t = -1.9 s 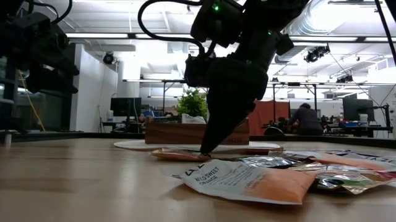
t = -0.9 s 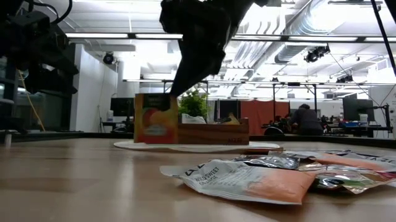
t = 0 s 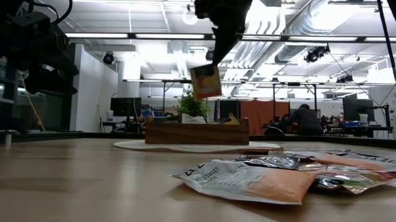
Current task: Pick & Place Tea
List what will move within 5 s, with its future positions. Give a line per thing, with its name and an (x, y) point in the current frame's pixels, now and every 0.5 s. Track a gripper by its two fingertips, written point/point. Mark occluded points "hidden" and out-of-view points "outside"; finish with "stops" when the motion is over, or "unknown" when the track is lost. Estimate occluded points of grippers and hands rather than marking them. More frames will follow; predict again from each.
orange and red tea packet: (206, 82) (216, 83) (222, 90) (222, 96) (223, 101) (227, 111) (226, 119) (223, 119) (225, 127) hidden hidden
robot's right gripper: (216, 65)/(216, 65) (223, 69)/(223, 69) (229, 77)/(229, 77) (228, 82)/(228, 82) (229, 84)/(229, 84) (235, 99)/(235, 99) (234, 108)/(234, 108) (230, 106)/(230, 106) (231, 106)/(230, 105) (244, 84)/(245, 86) (287, 81)/(289, 90)

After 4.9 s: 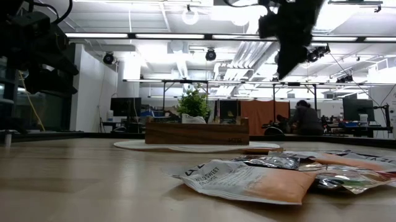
orange and red tea packet: (261, 150) (261, 150) (261, 150) (261, 150) (261, 150) (261, 150) (260, 150) (258, 150) (255, 150) (253, 150) (250, 151)
robot's right gripper: (280, 74)/(281, 82) (284, 113)/(290, 122) (279, 132)/(289, 142) (272, 140)/(284, 150) (269, 136)/(283, 150) (266, 138)/(280, 153) (264, 139)/(278, 155) (273, 136)/(286, 155) (272, 135)/(285, 155) (270, 135)/(283, 155) (269, 142)/(282, 159)

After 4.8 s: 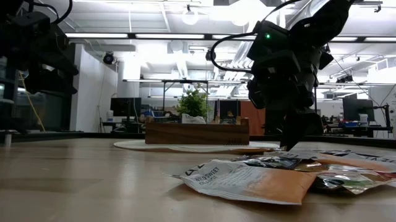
orange and red tea packet: (252, 150) (246, 151) (245, 151) (251, 149) (256, 141) (254, 123) (247, 100) (237, 74) (230, 64) (229, 76) (228, 89)
robot's right gripper: (268, 135)/(282, 154) (269, 146)/(278, 159) (276, 154)/(279, 158) (278, 154)/(278, 155) (272, 124)/(272, 124) (279, 108)/(279, 108) (254, 89)/(254, 89) (248, 62)/(248, 62) (243, 54)/(243, 54) (241, 54)/(241, 54) (237, 72)/(237, 72)

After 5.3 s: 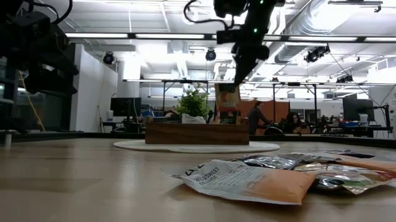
orange and red tea packet: (228, 97) (228, 112) (228, 126) stops
robot's right gripper: (235, 87)/(235, 87) (233, 105)/(233, 105) (235, 116)/(235, 116) (236, 116)/(236, 116) (235, 113)/(235, 111) (245, 83)/(245, 83) (286, 54)/(284, 57) (310, 45)/(304, 50) (343, 97)/(335, 105) (346, 126)/(348, 135) (342, 134)/(350, 141)

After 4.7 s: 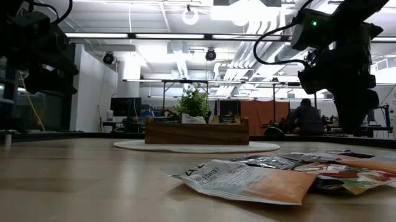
black tea packet: (346, 154) (346, 154) (346, 154) (346, 154) (347, 154) (347, 155) (347, 154) (345, 153) (342, 150) (331, 144) (287, 112)
robot's right gripper: (345, 127)/(351, 135) (339, 139)/(348, 146) (341, 143)/(351, 148) (345, 144)/(352, 149) (342, 144)/(351, 150) (349, 158)/(354, 159) (351, 164)/(356, 163) (353, 165)/(356, 162) (349, 163)/(350, 163) (339, 152)/(339, 152) (290, 115)/(290, 115)

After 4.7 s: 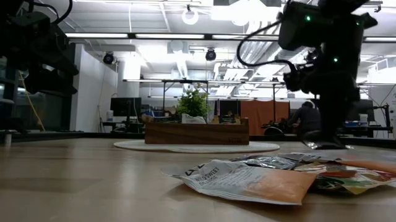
black tea packet: (324, 140) (262, 93) (213, 80) (189, 89) (166, 99) (165, 112) (163, 113) (165, 115) (166, 126) stops
robot's right gripper: (326, 141)/(326, 141) (264, 94)/(264, 94) (215, 80)/(215, 80) (182, 82)/(182, 82) (170, 97)/(170, 97) (170, 108)/(170, 108) (168, 111)/(168, 111) (170, 113)/(172, 112) (170, 113)/(174, 110) (173, 100)/(180, 99) (202, 78)/(204, 81)

